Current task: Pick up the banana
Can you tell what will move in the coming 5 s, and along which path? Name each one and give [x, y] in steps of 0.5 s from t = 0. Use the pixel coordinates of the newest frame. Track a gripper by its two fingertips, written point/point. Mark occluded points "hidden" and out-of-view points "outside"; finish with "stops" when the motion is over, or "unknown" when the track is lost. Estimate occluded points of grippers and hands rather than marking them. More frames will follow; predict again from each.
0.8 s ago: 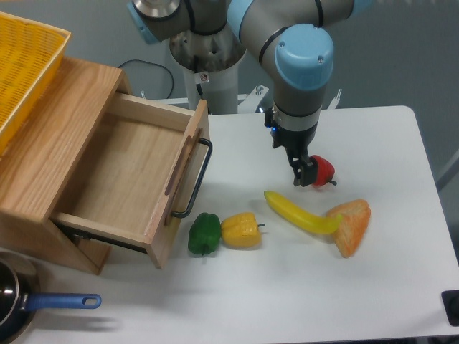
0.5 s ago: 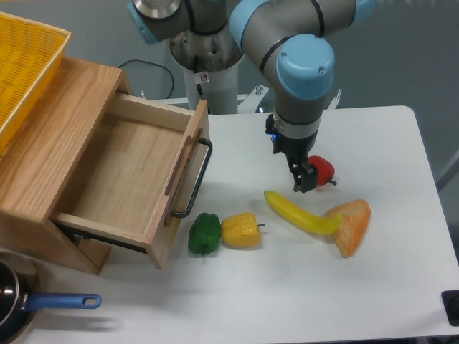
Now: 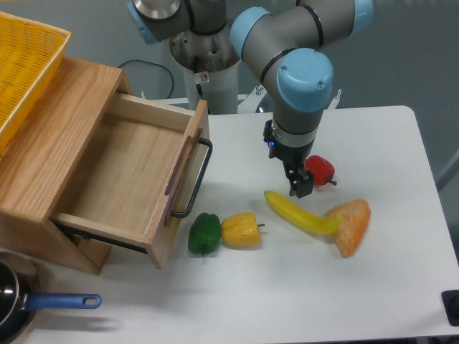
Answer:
gripper: [293, 193]/[274, 158] [288, 195]/[269, 160] [286, 211]/[268, 176] [291, 228]/[282, 191] [300, 247]/[299, 210] [308, 249]/[308, 213] [306, 247]/[307, 212] [305, 243]/[306, 209] [304, 242]/[305, 208] [305, 241]/[308, 207] [306, 237]/[307, 214]

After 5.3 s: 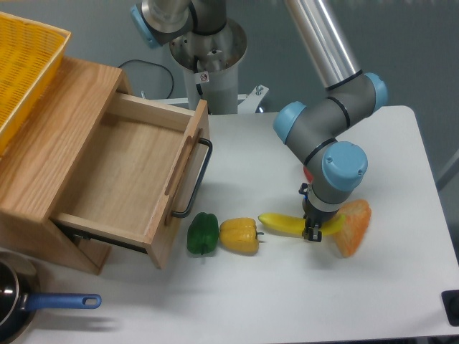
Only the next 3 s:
yellow banana: [302, 225] [303, 226] [311, 229] [301, 234] [286, 236] [273, 237] [268, 239]
gripper: [306, 235]/[307, 218] [308, 233]/[308, 222] [315, 235]/[315, 224] [310, 240]/[308, 228] [293, 241]/[288, 230] [279, 241]/[271, 231] [277, 241]/[268, 231]

